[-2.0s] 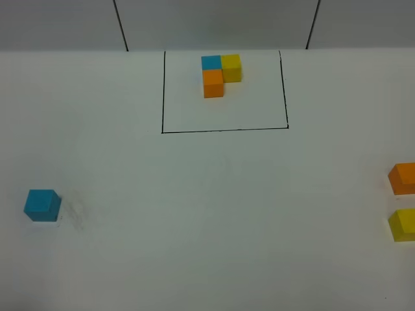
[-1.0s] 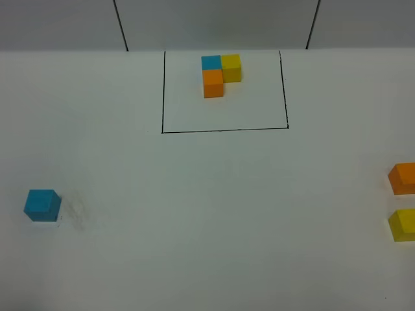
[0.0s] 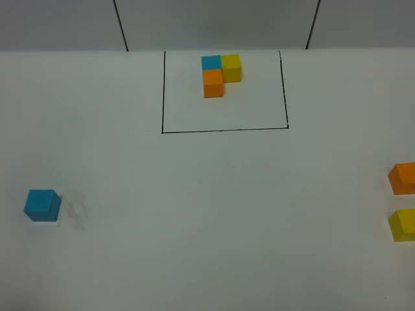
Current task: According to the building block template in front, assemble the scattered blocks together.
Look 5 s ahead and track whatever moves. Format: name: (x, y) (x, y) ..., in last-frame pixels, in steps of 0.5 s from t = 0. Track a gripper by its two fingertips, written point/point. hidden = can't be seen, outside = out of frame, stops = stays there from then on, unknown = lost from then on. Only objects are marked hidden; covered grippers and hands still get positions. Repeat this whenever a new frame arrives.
left gripper: outside outside outside outside outside (28, 213)/(0, 216) (39, 213)/(1, 217) (47, 204)/(8, 209) (58, 207)/(18, 213) (64, 215)/(23, 220) (62, 218)/(24, 222)

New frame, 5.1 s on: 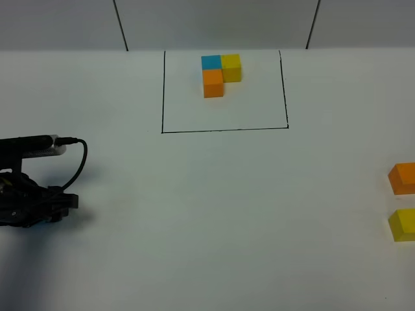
blue cube: (40, 208) (43, 206) (35, 199) (35, 195) (55, 201) (74, 206) (93, 204) (110, 179) (142, 169) (161, 172) (154, 179)
left gripper: (61, 218)/(25, 222) (56, 214)/(29, 216) (47, 207)/(20, 201) (45, 205)/(21, 191) (64, 214)/(43, 191) (82, 223)/(66, 192) (100, 224)/(87, 186) (117, 198)/(103, 161) (147, 186)/(137, 155) (164, 186)/(159, 161) (155, 192)/(155, 167)

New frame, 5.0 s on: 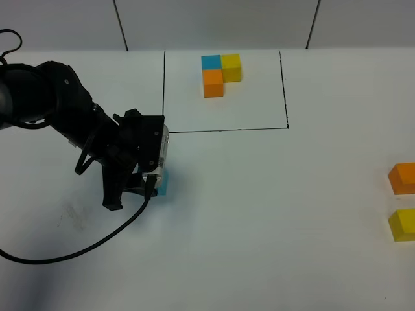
blue cube: (154, 179) (161, 174) (154, 179) (164, 178) (177, 170) (188, 165) (190, 173) (191, 176) stops
left gripper: (154, 192)/(154, 167) (161, 188)/(162, 162) (154, 194)/(157, 168) (163, 192)/(167, 166) (177, 185)/(180, 159) (190, 180)/(191, 154) (192, 188)/(191, 161) (194, 189)/(191, 162) (195, 190)/(191, 163) (194, 196)/(192, 158) (194, 185)/(191, 144)

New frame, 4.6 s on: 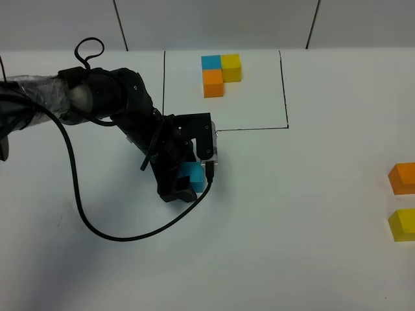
left gripper: (195, 198)/(192, 157) (194, 181)/(191, 139) (192, 160)/(182, 122) (186, 157)/(148, 148) (128, 161)/(87, 157) (69, 166)/(26, 167) outside outside outside outside outside

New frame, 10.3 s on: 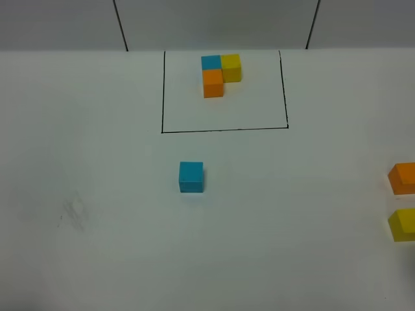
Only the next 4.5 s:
right gripper: outside outside (413, 240)/(414, 236) (407, 239)/(414, 236) (398, 238)/(414, 235) (388, 237)/(414, 235) (386, 238)/(414, 235) (389, 239)/(414, 235) (403, 222)/(414, 214) (399, 234)/(404, 210)

